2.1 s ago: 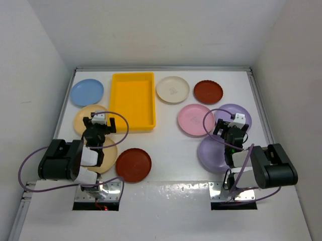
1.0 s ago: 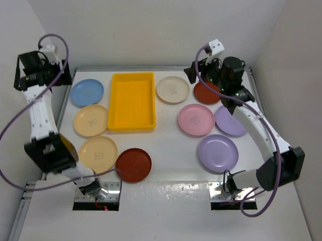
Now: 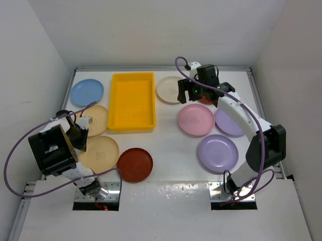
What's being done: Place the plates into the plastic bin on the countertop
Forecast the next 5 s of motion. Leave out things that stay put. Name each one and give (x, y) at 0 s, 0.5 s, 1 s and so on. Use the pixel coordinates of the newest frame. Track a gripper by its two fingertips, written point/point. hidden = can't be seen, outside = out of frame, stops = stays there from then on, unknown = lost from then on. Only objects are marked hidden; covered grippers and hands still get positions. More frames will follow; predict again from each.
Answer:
tan plate: (100, 155) (96, 132) (98, 100) (127, 97) (129, 101) (131, 106) stops
tan plate: (92, 120) (92, 120) (92, 120) (92, 120) (92, 120) (92, 120) (92, 122) (89, 111) (96, 94) (129, 101) (134, 106)
robot's left gripper: (85, 150)/(85, 150) (75, 142)/(75, 142) (79, 88)/(79, 88) (114, 89)/(114, 89) (117, 88)/(123, 92) (69, 105)/(83, 106) (79, 122)/(79, 122) (67, 112)/(67, 112) (87, 76)/(87, 76) (117, 91)/(117, 91) (109, 94)/(117, 97)
robot's right gripper: (179, 98)/(192, 94) (178, 98)/(190, 94) (176, 95)/(188, 91) (177, 94)/(189, 91) (176, 93)/(188, 91) (176, 99)/(188, 97) (174, 101)/(186, 97) (173, 100)/(185, 96) (172, 97)/(184, 94) (174, 100)/(186, 96) (173, 102)/(185, 98)

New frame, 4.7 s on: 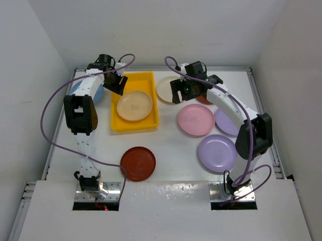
tan plate: (134, 107) (133, 107) (129, 112) (128, 108) (131, 106) stops
tan plate: (134, 106) (134, 106) (130, 111) (128, 106) (131, 104) stops
blue plate: (87, 92) (87, 92) (87, 92) (87, 92) (87, 92) (87, 92) (87, 92) (86, 93) (82, 93) (84, 66) (112, 80)
yellow plastic bin: (134, 102) (133, 102) (129, 108) (126, 104) (130, 102) stops
robot's left gripper: (114, 90)/(122, 94) (109, 104)/(114, 106) (109, 105)/(110, 106) (107, 106)/(107, 106) (110, 104)/(111, 104) (108, 101)/(114, 100) (77, 82)/(90, 80) (65, 101)/(75, 98) (71, 99)/(71, 99) (58, 64)/(58, 64) (113, 87)/(113, 87)
robot's right gripper: (174, 101)/(186, 97) (173, 105)/(185, 100) (173, 104)/(185, 100) (174, 105)/(186, 101) (174, 105)/(187, 102) (174, 104)/(187, 101) (171, 98)/(184, 95) (171, 99)/(184, 97) (173, 101)/(186, 100) (171, 99)/(184, 97) (173, 106)/(186, 104)

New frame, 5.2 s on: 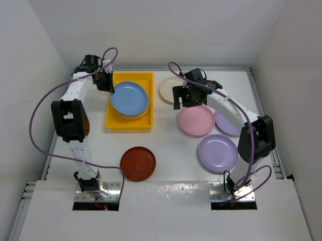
cream plate: (176, 90) (176, 90) (176, 90) (174, 90) (155, 83) (135, 80) (131, 102) stops
robot's left gripper: (114, 91)/(114, 91) (114, 98)/(119, 99) (110, 87)/(119, 89) (98, 83)/(108, 84) (91, 84)/(102, 85) (86, 83)/(97, 83) (86, 83)/(96, 83) (86, 84)/(96, 84) (91, 83)/(101, 84) (149, 89)/(156, 98) (171, 105)/(177, 115)
robot's right gripper: (176, 107)/(188, 105) (176, 105)/(189, 104) (189, 93)/(196, 96) (187, 97)/(189, 98) (191, 82)/(191, 82) (150, 86)/(150, 86) (149, 96)/(149, 96) (143, 97)/(148, 96) (147, 88)/(161, 85) (222, 107)/(237, 114) (226, 116)/(240, 124)

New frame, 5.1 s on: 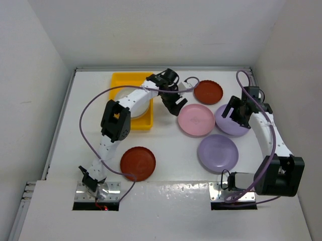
pink plate: (196, 119) (193, 126) (185, 113) (162, 102) (131, 100) stops
purple plate: (218, 154) (219, 156) (219, 156) (218, 156) (218, 156) (218, 156) (217, 155) (208, 148) (187, 118) (159, 85) (133, 91)
robot's left gripper: (172, 105)/(178, 115) (181, 116)/(182, 118) (175, 107)/(175, 107) (124, 60)/(124, 60) (114, 91)/(114, 91) (113, 93)/(116, 94) (112, 93)/(116, 95) (111, 91)/(116, 92) (107, 89)/(112, 91) (95, 88)/(100, 88) (91, 89)/(96, 90)
robot's right gripper: (225, 117)/(240, 124) (225, 116)/(240, 123) (223, 117)/(238, 123) (208, 119)/(222, 122) (198, 111)/(213, 114) (212, 126)/(226, 133) (229, 143)/(241, 155) (224, 152)/(228, 154) (208, 120)/(208, 120) (177, 79)/(177, 79) (153, 95)/(153, 95)

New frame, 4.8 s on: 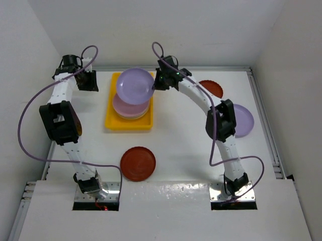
purple plate: (135, 86) (130, 99) stops
purple plate: (235, 120) (235, 120) (235, 120) (235, 120) (235, 120) (235, 119) (232, 97) (160, 74) (132, 91) (131, 99) (131, 99)
robot's right gripper: (155, 87)/(155, 87) (148, 98)/(149, 98) (147, 95)/(159, 97) (233, 118)/(240, 125) (245, 132)/(250, 141) (244, 136)/(244, 136) (249, 112)/(249, 112) (175, 74)/(175, 74) (148, 97)/(148, 97) stops

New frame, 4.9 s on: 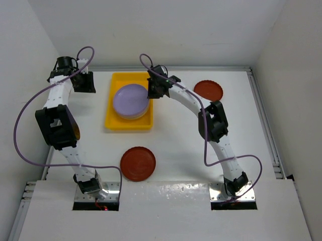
dark red plate: (138, 164) (138, 164) (138, 164) (138, 164) (133, 166) (137, 121) (136, 94) (132, 98) (130, 100) stops
dark red plate: (208, 92) (208, 92) (208, 92) (208, 92) (208, 92) (208, 92) (208, 92) (208, 92) (207, 91) (193, 78) (150, 74)
robot's left gripper: (87, 91)/(95, 91) (87, 89)/(95, 89) (119, 106)/(124, 113) (123, 148)/(126, 159) (127, 153)/(127, 153) (140, 112)/(140, 112) (111, 84)/(111, 84) (113, 90)/(114, 91) (115, 88)/(118, 89) (105, 82)/(110, 83) (111, 74)/(121, 78)
robot's right gripper: (149, 97)/(149, 97) (147, 98)/(152, 98) (161, 88)/(176, 87) (179, 120)/(195, 118) (187, 118)/(203, 118) (193, 122)/(210, 124) (195, 97)/(210, 101) (210, 99)/(222, 107) (215, 96)/(221, 102) (215, 95)/(215, 95) (166, 77)/(166, 77)

